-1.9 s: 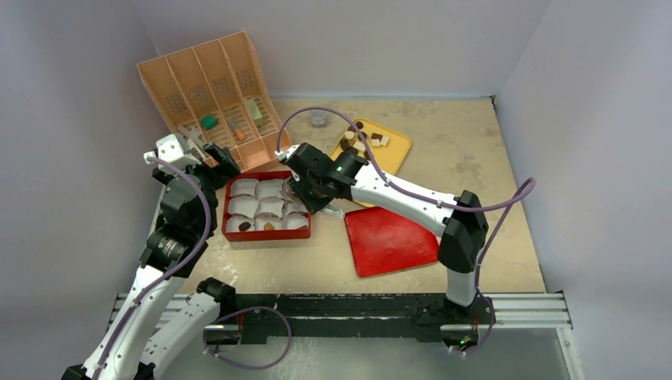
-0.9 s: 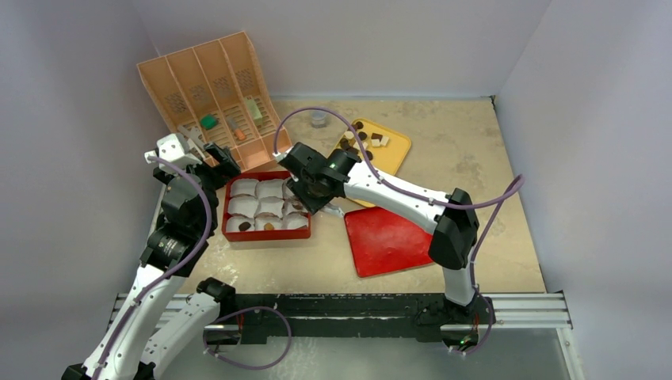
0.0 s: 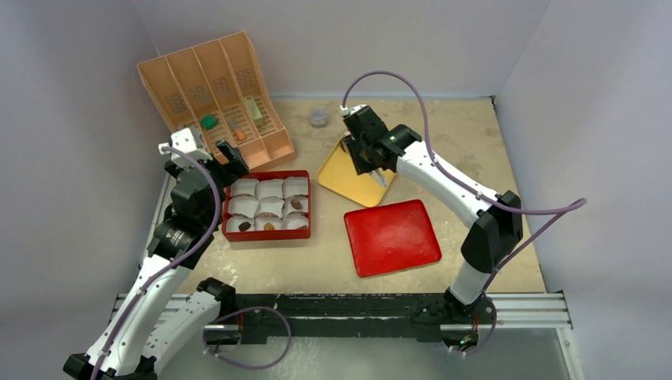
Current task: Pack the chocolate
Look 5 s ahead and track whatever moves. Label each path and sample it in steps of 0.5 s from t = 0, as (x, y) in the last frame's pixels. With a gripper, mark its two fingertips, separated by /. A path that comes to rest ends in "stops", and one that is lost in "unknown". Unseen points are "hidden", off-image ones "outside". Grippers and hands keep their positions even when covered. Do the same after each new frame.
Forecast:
metal tongs: (364, 163) (382, 155) (381, 160) (380, 164) (381, 166) (381, 167) (364, 175) (333, 187) (314, 199) (303, 206) (301, 207)
dark oval chocolate: hidden (353, 151) (353, 151) (353, 151) (353, 151) (353, 151) (343, 156) (302, 168) (279, 183) (269, 195) (266, 201)
robot's left gripper: (203, 160)/(235, 147) (204, 159)/(237, 147) (204, 159)/(237, 147) (204, 159)/(237, 147) (204, 159)/(236, 147) (204, 159)/(237, 147) (205, 159)/(237, 148) (212, 161)/(244, 147) (246, 147)/(269, 129) (279, 130)/(282, 110) (294, 132)/(274, 111)
robot's right gripper: (360, 167)/(370, 163) (378, 160)/(388, 156) (377, 165)/(387, 162) (376, 172)/(386, 168) (377, 174)/(385, 171) (377, 175)/(385, 172) (358, 179)/(365, 175) (329, 191)/(336, 186) (305, 205)/(311, 200) (300, 211)/(306, 206) (296, 213)/(303, 207)

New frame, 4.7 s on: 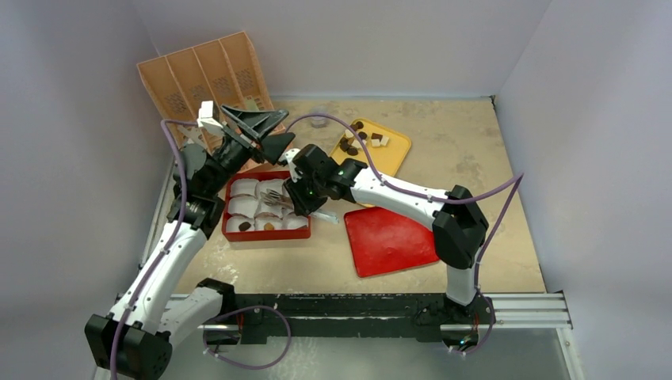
metal tongs: (300, 208) (301, 207) (306, 202) (339, 171) (368, 161) (372, 164) (372, 167) (372, 169) (371, 169) (360, 171) (341, 174)
brown oval chocolate: (345, 146) (345, 146) (345, 146) hidden (345, 146) (345, 146) (345, 146) (345, 146) (346, 146) (334, 147) (311, 150)
robot's left gripper: (291, 132)/(285, 110) (291, 127)/(266, 109) (290, 138)/(279, 117) (234, 151)/(256, 134) (216, 172)/(246, 158) (218, 176)/(249, 164) stops
robot's right gripper: (297, 212)/(303, 207) (296, 213)/(304, 207) (302, 206)/(310, 200) (336, 173)/(344, 169) (368, 166)/(376, 163) (366, 164)/(375, 160) (368, 173)/(377, 169) (369, 176)/(378, 172) (369, 175)/(376, 171) (367, 177)/(374, 173) (358, 174)/(365, 170)

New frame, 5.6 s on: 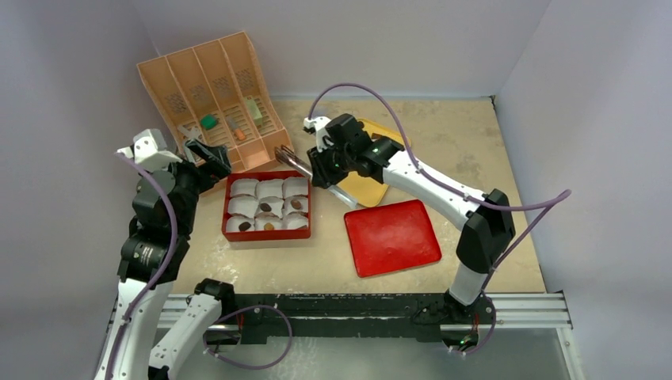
metal tongs: (316, 178) (286, 202) (277, 210) (275, 212) (281, 206) (325, 177) (361, 163) (382, 163) stops
brown oval chocolate: (281, 153) (248, 186) (241, 197) (241, 213) stops
robot's left gripper: (193, 161)/(224, 145) (180, 164)/(212, 147) (175, 164)/(208, 147) (175, 163)/(208, 146) (177, 163)/(210, 146) (211, 166)/(242, 153) (244, 175)/(272, 168) (244, 180)/(272, 174) stops
robot's right gripper: (313, 183)/(320, 179) (284, 206)/(290, 201) (276, 215)/(281, 210) (275, 218)/(281, 212) (281, 210)/(287, 204) (324, 171)/(332, 166) (369, 164)/(378, 161) (378, 166)/(387, 164) (375, 170)/(385, 168) (375, 170)/(383, 168) (381, 169)/(388, 167)

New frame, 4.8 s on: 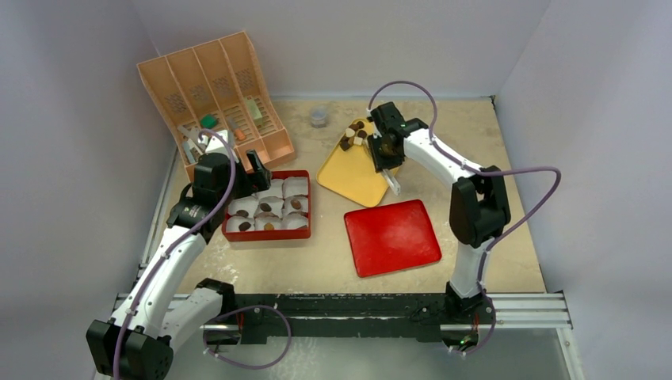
metal tongs: (383, 167) (385, 165) (359, 177) (330, 189) (328, 190) (326, 190) (324, 191) (323, 192) (321, 191) (319, 182) (314, 194)
cream square chocolate: (368, 144) (368, 141) (334, 154) (297, 167) (296, 169) (296, 171) (295, 173) (295, 174) (299, 179) (302, 182) hidden
robot's left gripper: (241, 179)/(269, 173) (240, 179)/(268, 172) (233, 179)/(262, 171) (223, 179)/(253, 169) (221, 179)/(251, 169) (220, 179)/(250, 169) (220, 179)/(250, 169) (220, 179)/(250, 169) (221, 179)/(250, 169) (211, 181)/(241, 170) (183, 182)/(213, 164)
robot's right gripper: (378, 170)/(386, 168) (381, 167)/(388, 165) (360, 175)/(367, 172) (326, 194)/(332, 190) (318, 196)/(324, 193) (322, 196)/(329, 191) (322, 195)/(330, 190) (321, 194)/(328, 189) (319, 195)/(326, 190) (313, 184)/(320, 180) (306, 208)/(314, 203)

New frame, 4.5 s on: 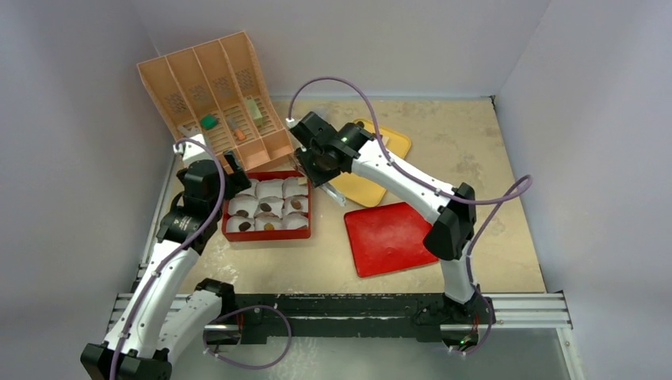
metal tongs: (319, 182) (314, 194) (310, 204) (308, 202) (306, 199) (305, 200) (306, 205) (303, 205) (303, 204) (308, 199) (343, 173)
robot's left gripper: (212, 181)/(241, 170) (183, 182)/(213, 164) (182, 183)/(212, 164) (183, 182)/(213, 164) (182, 183)/(212, 164) (183, 183)/(213, 165) (182, 183)/(212, 165) (182, 183)/(212, 165) (182, 183)/(212, 165) (182, 184)/(212, 166) (207, 178)/(237, 166)
robot's right gripper: (313, 184)/(321, 180) (306, 208)/(314, 204) (309, 201)/(317, 197) (309, 204)/(317, 199) (305, 201)/(312, 197) (307, 199)/(314, 195) (308, 203)/(316, 198) (302, 210)/(309, 205) (302, 205)/(309, 200) (306, 195)/(314, 191) (347, 167)/(356, 164)

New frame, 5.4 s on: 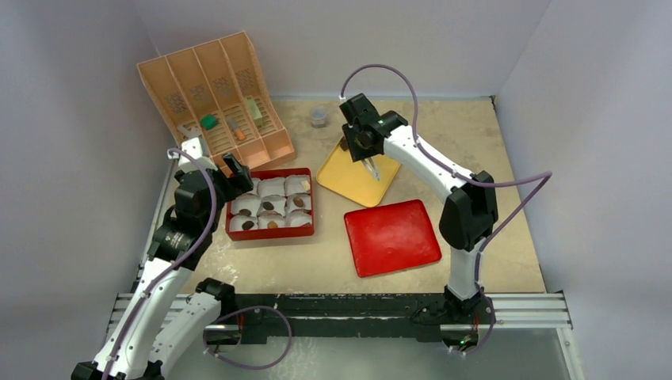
metal tongs: (361, 154) (360, 156) (361, 165) (364, 163) (353, 163) (320, 174) (296, 190) (293, 198) (295, 199) (301, 195) (324, 182)
dark square chocolate: (345, 145) hidden hidden hidden hidden (295, 152) (267, 171) (268, 183) (273, 187) stops
robot's left gripper: (216, 177)/(246, 167) (218, 176)/(248, 167) (218, 176)/(248, 167) (217, 176)/(247, 166) (214, 176)/(244, 166) (202, 179)/(232, 166) (194, 181)/(225, 167) stops
robot's right gripper: (357, 157)/(367, 154) (356, 161)/(366, 156) (357, 167)/(366, 163) (360, 166)/(367, 162) (352, 162)/(360, 158) (314, 172)/(322, 167) (293, 195)/(300, 189) (293, 202)/(300, 196) (295, 204)/(303, 196) (300, 199)/(308, 192) (319, 186)/(328, 180)

